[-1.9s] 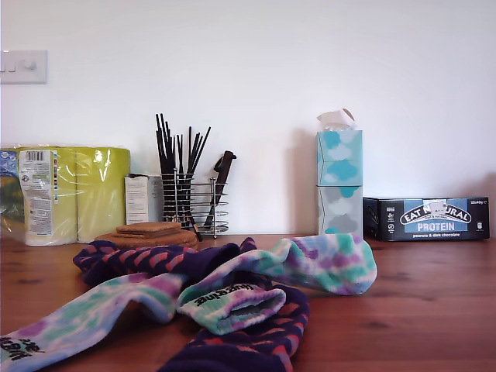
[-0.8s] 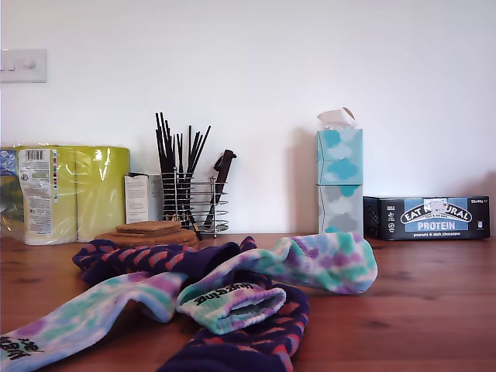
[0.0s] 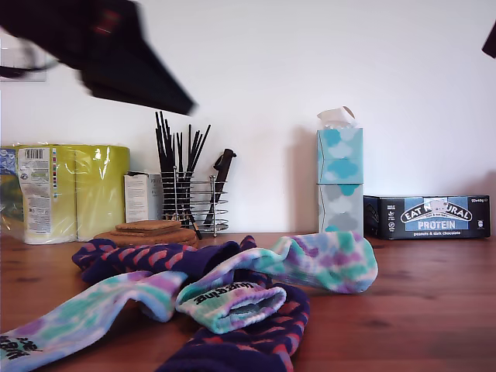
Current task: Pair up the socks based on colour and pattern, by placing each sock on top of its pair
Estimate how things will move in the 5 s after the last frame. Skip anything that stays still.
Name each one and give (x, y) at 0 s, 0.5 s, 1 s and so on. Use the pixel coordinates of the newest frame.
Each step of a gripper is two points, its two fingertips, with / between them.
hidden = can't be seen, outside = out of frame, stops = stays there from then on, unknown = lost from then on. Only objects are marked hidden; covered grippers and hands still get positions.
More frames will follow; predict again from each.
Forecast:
pastel tie-dye sock: (273, 276) (273, 276) (273, 276) (281, 239) (357, 133) (438, 174) (406, 226) (379, 272) (377, 296) (377, 305) (376, 306)
left gripper: (194, 105)/(189, 112) (303, 187)/(298, 192) (342, 259)/(337, 257) (355, 205)/(347, 203) (419, 48)/(411, 48) (494, 0)/(494, 0) (459, 104)/(455, 104) (420, 193)/(412, 192) (372, 221)/(358, 221) (367, 235)/(340, 231) (387, 257)/(346, 241)

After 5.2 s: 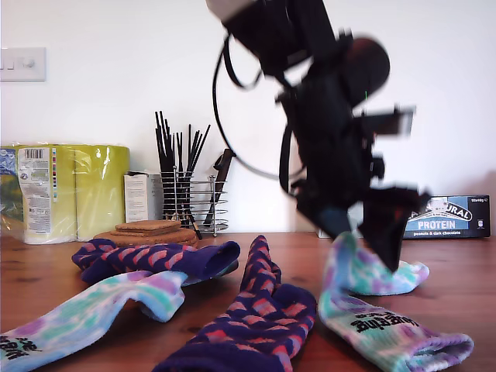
pastel tie-dye sock: (375, 306) (345, 289) (315, 271) (319, 273) (323, 275) (324, 276) (324, 276) (328, 277) (356, 291) (400, 322) (397, 326)
left gripper: (394, 270)/(349, 248) (350, 261)/(310, 248) (306, 251)/(271, 248) (302, 216)/(274, 216) (297, 181)/(276, 185) (231, 163)/(227, 165) (131, 119)/(126, 124) (97, 91)/(89, 98) stops
right gripper: outside outside outside outside (393, 88)/(401, 95) (325, 154)/(332, 160) (332, 212)/(339, 217) (325, 274)/(332, 278) (373, 316)/(383, 319) (455, 351)/(466, 352) (409, 272)/(420, 274)

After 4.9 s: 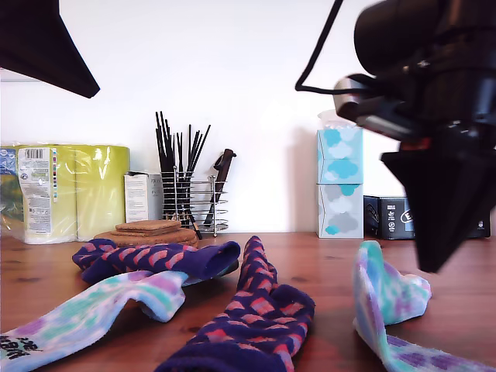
pastel tie-dye sock: (401, 325) (381, 328) (374, 327) (390, 322) (406, 316) stops
pastel tie-dye sock: (97, 313) (97, 313) (97, 313) (97, 313) (97, 313) (97, 313) (97, 314) (98, 316) (121, 278) (178, 198) (239, 136)
navy sock with pink diamonds: (155, 262) (155, 262) (155, 262) (155, 262) (155, 262) (155, 262) (155, 262) (154, 261) (146, 253) (133, 248) (125, 265)
left gripper: (98, 90)/(91, 97) (98, 90)/(91, 97) (98, 90)/(90, 97) (97, 92)/(89, 99) (96, 93)/(88, 100) (87, 153)/(80, 159) (90, 227)/(83, 233) (118, 304)/(111, 308) (132, 246)/(126, 250) (182, 134)/(173, 137) (242, 66)/(229, 68)
right gripper: (422, 269)/(433, 271) (357, 284)/(366, 287) (325, 284)/(333, 287) (344, 262)/(352, 264) (362, 240)/(370, 242) (354, 133)/(361, 139) (348, 47)/(354, 57) (348, 45)/(356, 56) (347, 45)/(356, 56) (341, 37)/(352, 52) (322, 12)/(342, 37)

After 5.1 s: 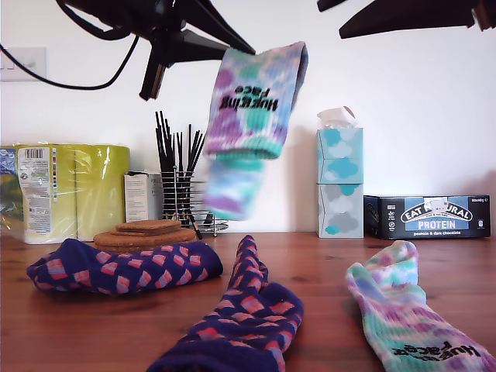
pastel tie-dye sock: (406, 316) (406, 316) (406, 316) (406, 316) (406, 316) (406, 316) (406, 316) (405, 317) (402, 324) (392, 328) (389, 329)
pastel tie-dye sock: (251, 124) (285, 71) (278, 61) (272, 66) (295, 89) (434, 128) (383, 194) (381, 137) (375, 243) (386, 243) (399, 288)
left gripper: (254, 53)/(240, 54) (290, 2)/(279, 7) (293, 0)/(283, 0) (290, 1)/(280, 2) (264, 4)/(255, 13) (190, 4)/(183, 15) (131, 1)/(124, 5) (130, 0)/(122, 3) (131, 0)/(124, 3) stops
right gripper: (319, 7)/(340, 34) (285, 44)/(313, 76) (286, 64)/(314, 89) (285, 47)/(313, 63) (291, 24)/(311, 26) (361, 19)/(374, 20) (359, 108)/(372, 106) (357, 77)/(368, 76) (337, 219)/(352, 217) (364, 208)/(380, 206) (404, 209)/(446, 239)

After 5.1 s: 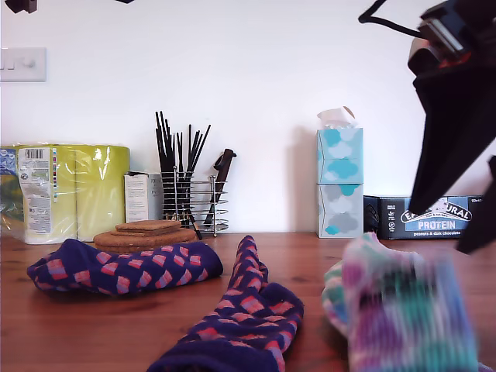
pastel tie-dye sock: (389, 329) (389, 329) (389, 329) (388, 329) (383, 328) (375, 325) stops
pastel tie-dye sock: (401, 301) (406, 300) (411, 299) (417, 299) (423, 298) (424, 264) (447, 198) (463, 174) (457, 232) (445, 253) (432, 274)
left gripper: (133, 0)/(126, 2) outside outside outside outside outside outside outside (146, 0)/(139, 0) (140, 5)/(133, 8) (133, 10)/(126, 16)
right gripper: (412, 212)/(460, 250) (393, 216)/(440, 249) (374, 221)/(419, 248) (360, 233)/(407, 251) (370, 259)/(419, 259) (390, 217)/(405, 213) (423, 146)/(439, 143) (447, 126)/(463, 125) (445, 188)/(461, 186) (423, 211)/(438, 208) (401, 233)/(415, 229)

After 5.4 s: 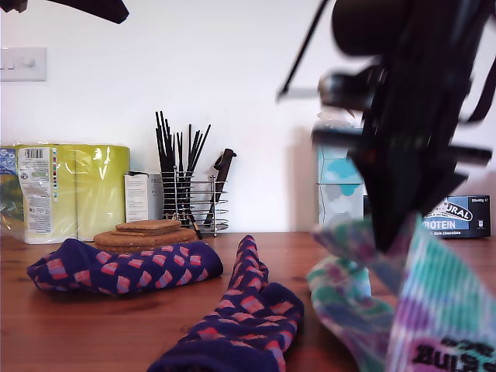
pastel tie-dye sock: (375, 327) (372, 327) (369, 327) (368, 327) (368, 326) (367, 321) stops
pastel tie-dye sock: (422, 291) (404, 295) (386, 300) (378, 303) (375, 304) (360, 304) (361, 297) stops
navy sock with pink diamonds: (124, 268) (124, 268) (124, 268) (124, 268) (124, 268) (124, 268) (124, 268) (124, 268) (123, 268) (117, 266) (113, 265)
left gripper: (128, 14)/(120, 22) (124, 17)/(116, 25) (119, 20)/(111, 28) (118, 21)/(109, 29) (117, 22)/(108, 29) (107, 29)/(98, 37) (101, 49)/(92, 55) (95, 113)/(87, 118) (87, 189)/(79, 193) (90, 229)/(81, 229) (91, 253)/(82, 251)
right gripper: (384, 251)/(397, 246) (352, 239)/(374, 240) (321, 227)/(352, 234) (312, 181)/(342, 190) (341, 267)/(352, 267) (318, 288)/(329, 288) (328, 232)/(337, 232) (348, 87)/(354, 92) (381, 44)/(387, 53) (386, 50)/(395, 60) (388, 53)/(399, 64)

